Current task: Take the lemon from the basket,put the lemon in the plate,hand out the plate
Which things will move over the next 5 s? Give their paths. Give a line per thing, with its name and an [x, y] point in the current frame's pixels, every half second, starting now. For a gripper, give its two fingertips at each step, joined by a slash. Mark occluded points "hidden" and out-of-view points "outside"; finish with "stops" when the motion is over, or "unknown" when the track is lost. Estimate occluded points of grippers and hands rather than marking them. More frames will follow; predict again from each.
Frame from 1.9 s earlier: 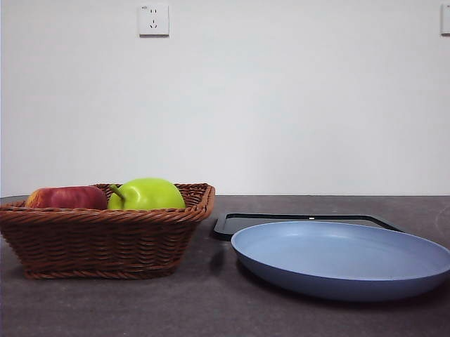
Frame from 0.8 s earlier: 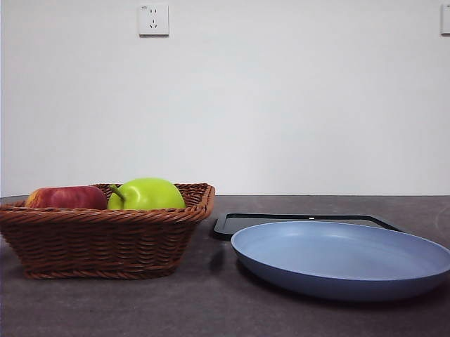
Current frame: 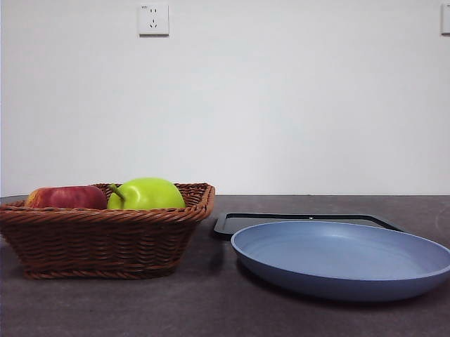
blue plate: [342, 260] [342, 260] [343, 260] [347, 250] [367, 193] [370, 190] [368, 188] [355, 171] [348, 161] [349, 163] [347, 184]
yellow lemon: hidden hidden hidden hidden hidden hidden hidden hidden [305, 65] [353, 124] [362, 151]
left gripper: outside [23, 59]/[0, 79] [29, 54]/[0, 77] [39, 52]/[5, 77] [117, 66]/[84, 87] [152, 178]/[131, 174] [156, 221]/[129, 216] outside [376, 118]/[326, 112] [382, 136]/[329, 131] [360, 97]/[305, 109]
right gripper: outside [444, 185]/[449, 198] [406, 250]/[449, 262] [422, 241]/[437, 253] outside outside outside outside [436, 155]/[449, 169] [437, 156]/[449, 171] [437, 176]/[448, 189]

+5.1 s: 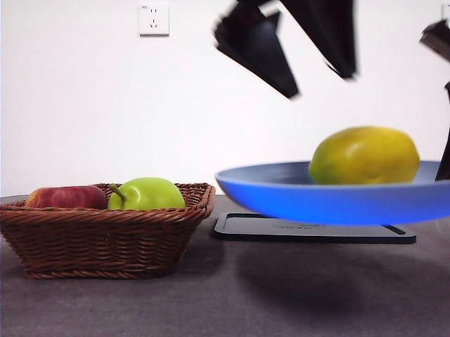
blue plate: [346, 192] [329, 207] [316, 214] [313, 219] stops
yellow lemon: [364, 159] [342, 184] [323, 198] [318, 205] stops
left gripper: [349, 77]/[294, 97] outside outside outside outside outside [51, 5]/[31, 19] [4, 13]/[0, 36] outside outside outside
right gripper: [436, 184]/[447, 197] [406, 200]/[419, 208] [378, 209]/[390, 213] [371, 201]/[388, 206] [372, 113]/[393, 127] [341, 0]/[362, 25] outside outside outside outside outside

